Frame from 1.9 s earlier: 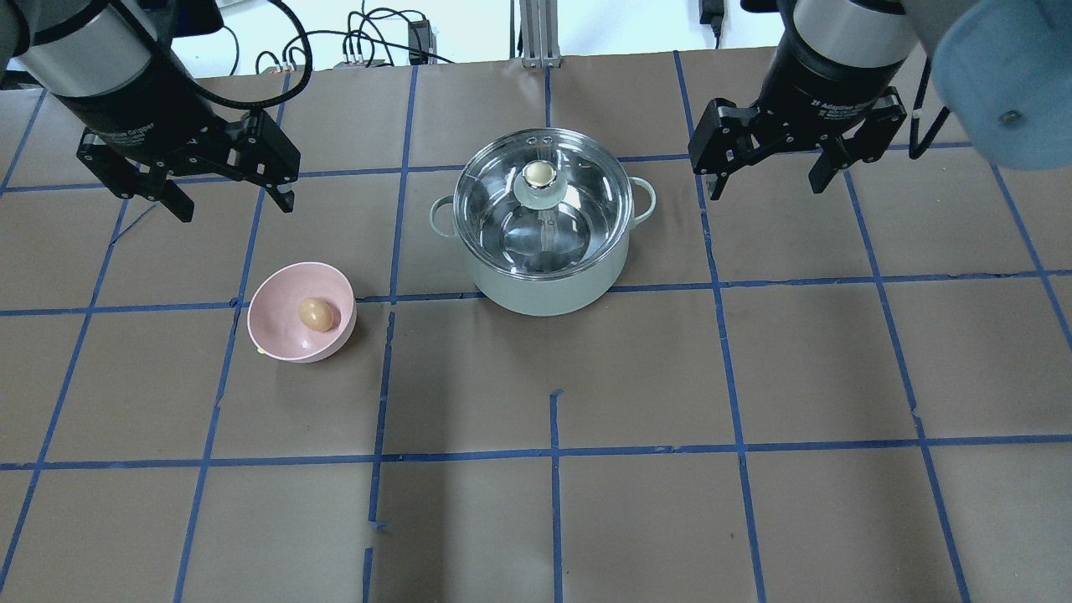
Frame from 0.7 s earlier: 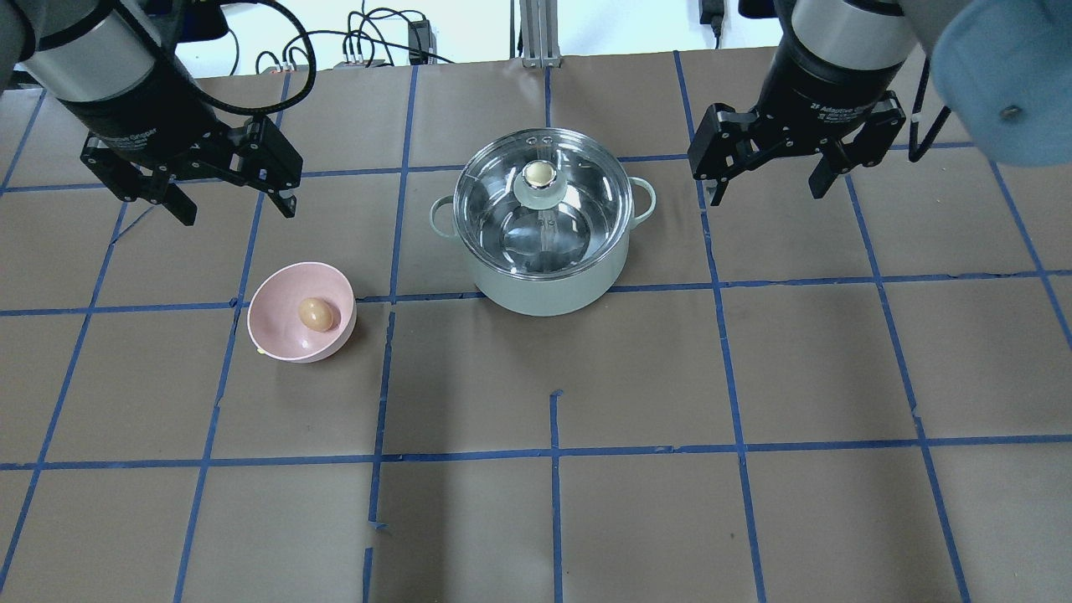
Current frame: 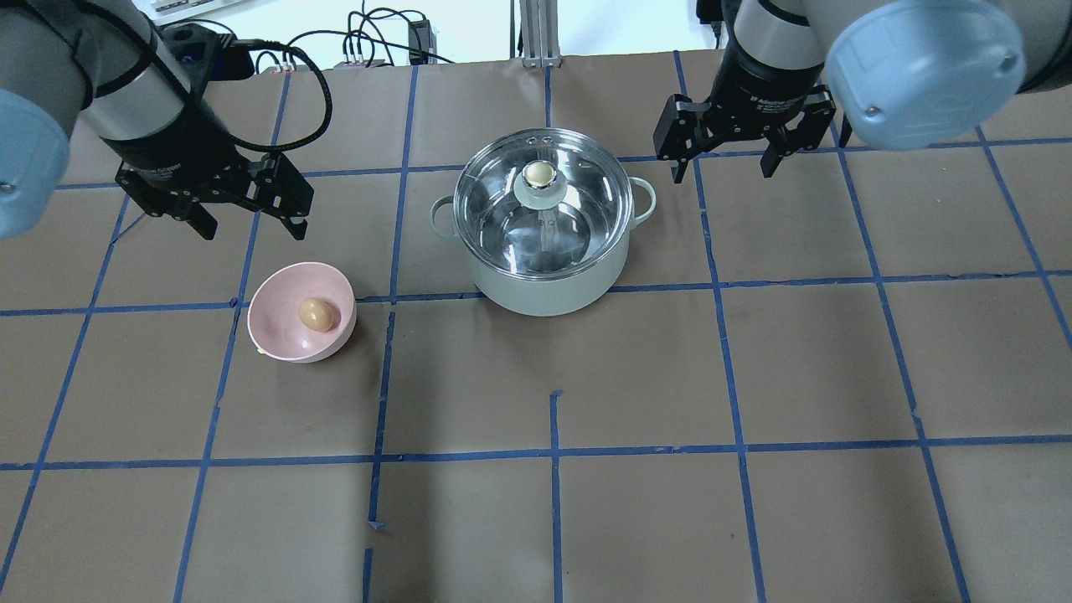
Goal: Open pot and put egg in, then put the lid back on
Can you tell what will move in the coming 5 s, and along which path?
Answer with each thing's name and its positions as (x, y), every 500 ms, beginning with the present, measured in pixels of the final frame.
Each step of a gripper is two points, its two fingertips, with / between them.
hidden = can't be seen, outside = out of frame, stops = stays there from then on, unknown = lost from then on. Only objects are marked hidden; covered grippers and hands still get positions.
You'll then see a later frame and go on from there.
glass pot lid: (543, 203) (543, 203) (543, 203) (543, 203) (543, 203) (547, 202) (550, 195) (678, 177) (779, 182) (796, 208) (799, 233)
robot's left gripper: (215, 231)/(298, 229) (235, 247)/(310, 240) (256, 274)/(325, 253) (265, 291)/(328, 265) (265, 303)/(323, 272) (275, 313)/(330, 281) (276, 313)/(330, 280) (279, 314)/(329, 277) (284, 322)/(331, 282) (286, 329)/(332, 289) (288, 336)/(333, 296)
robot's right gripper: (677, 177)/(759, 173) (577, 142)/(650, 139) (521, 169)/(589, 169) (516, 176)/(577, 178) (516, 181)/(572, 183) (527, 183)/(563, 183) (537, 160)/(575, 159) (663, 130)/(710, 129) (768, 153)/(820, 153) (774, 172)/(826, 171) (776, 200)/(829, 198)

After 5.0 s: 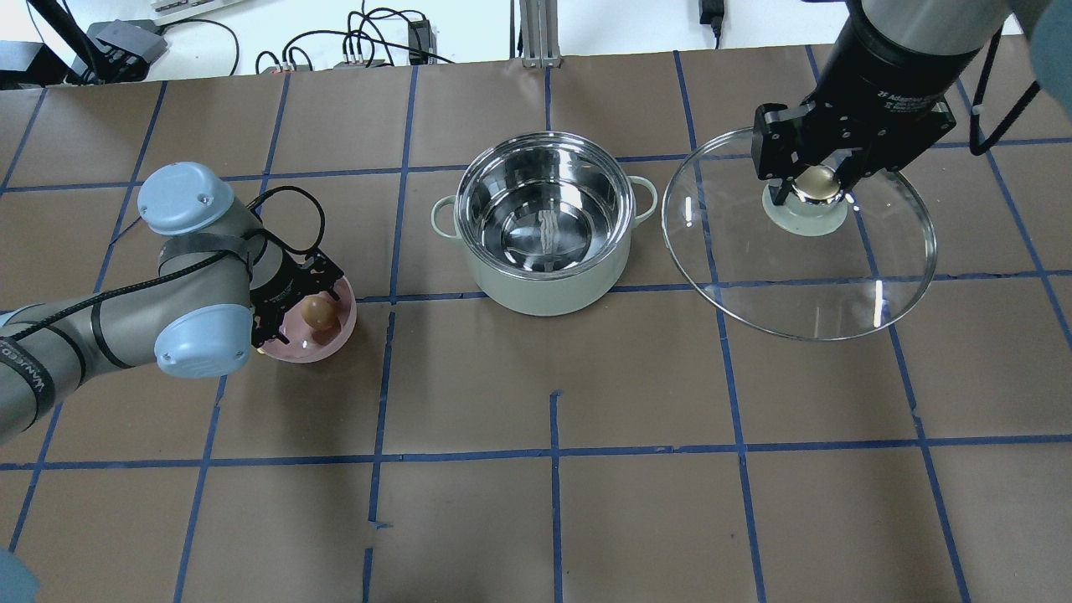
brown egg: (317, 313) (317, 313) (317, 313) (317, 313) (317, 313) (317, 313) (315, 313) (314, 312) (312, 303) (309, 277) (350, 217)
robot's left gripper: (288, 336)/(333, 296) (290, 340)/(334, 300) (290, 339)/(333, 299) (290, 332)/(333, 292) (291, 330)/(333, 290) (294, 331)/(333, 294) (303, 328)/(329, 304) (306, 324)/(328, 304) (303, 317)/(325, 297) (300, 286)/(323, 264) (330, 227)/(356, 206)

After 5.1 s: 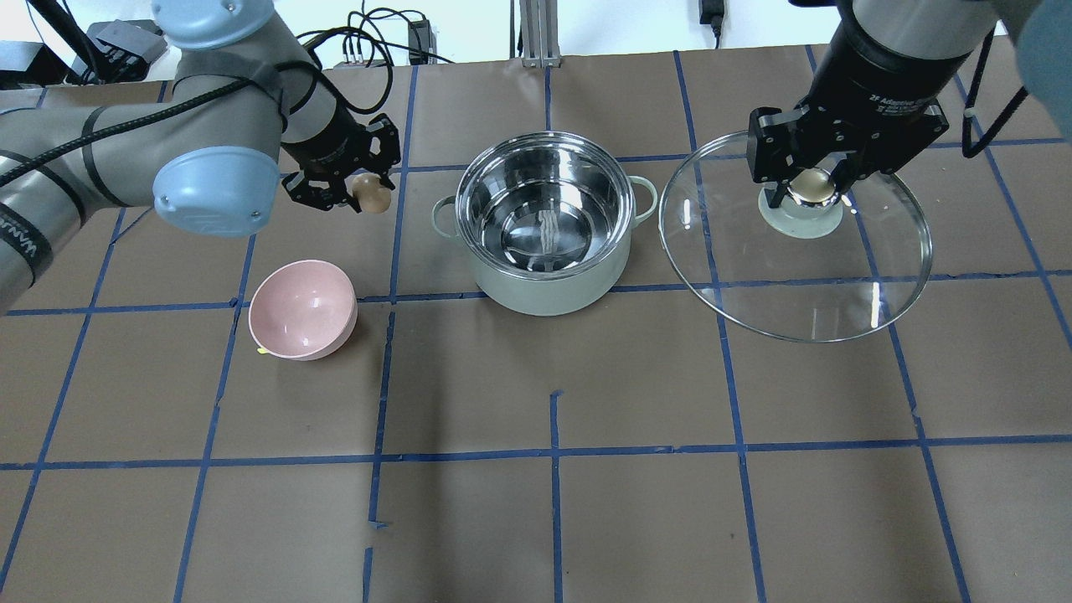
glass pot lid: (796, 235) (796, 235) (796, 235) (782, 222) (763, 204) (715, 182) (697, 176) (649, 179) (582, 188) (549, 189) (538, 195)
brown egg: (370, 193) (457, 181) (493, 178) (512, 182) (527, 188) (540, 193) (549, 185) stops
robot's left gripper: (349, 210)/(377, 189) (426, 186)/(456, 171) (480, 180)/(510, 168) (499, 181)/(528, 171) (514, 186)/(542, 177) (513, 184)/(547, 174) (496, 167)/(549, 150) (418, 166)/(477, 143) (286, 177)/(363, 154) (183, 203)/(274, 200) (195, 214)/(283, 213)
robot's right gripper: (771, 203)/(824, 200) (771, 202)/(824, 200) (772, 203)/(824, 200) (772, 202)/(824, 200) (759, 181)/(811, 177) (689, 155)/(734, 149) (671, 149)/(714, 144) (628, 154)/(668, 150) (556, 162)/(594, 160) (517, 155)/(553, 154) (517, 168)/(553, 166)

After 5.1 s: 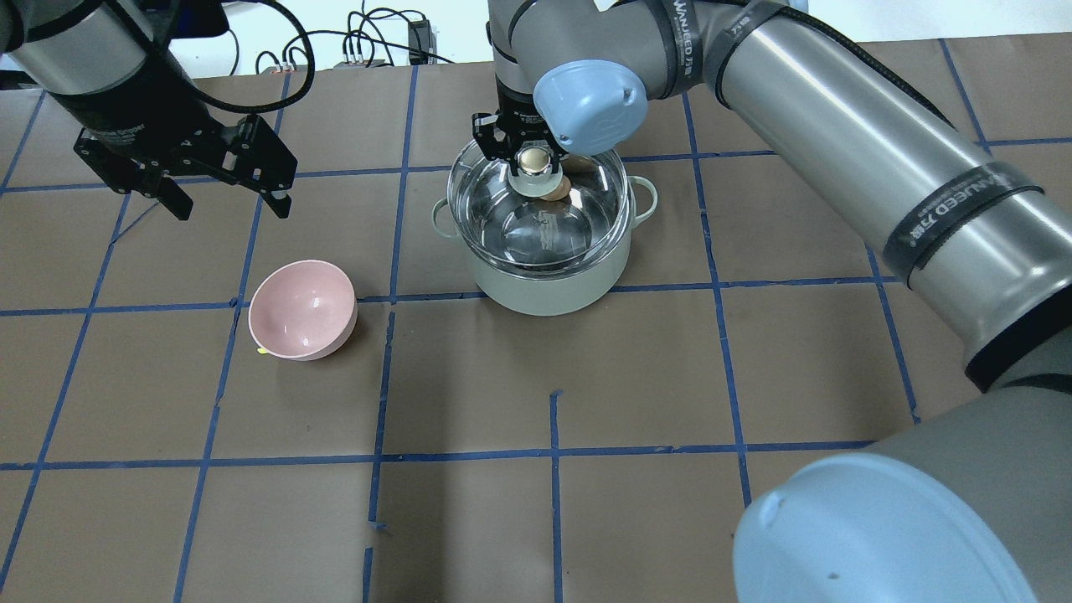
robot's left gripper: (195, 213)/(284, 210) (192, 196)/(282, 189) (194, 191)/(283, 183) (195, 193)/(285, 186) stops
robot's right gripper: (518, 172)/(554, 170) (521, 176)/(556, 173) (525, 177)/(561, 173) (527, 182)/(562, 179) (526, 185)/(562, 181) (525, 184)/(561, 181) (526, 187)/(561, 184) (514, 173)/(580, 167) (580, 143)/(664, 140) (692, 175)/(788, 177) (709, 182)/(806, 185)

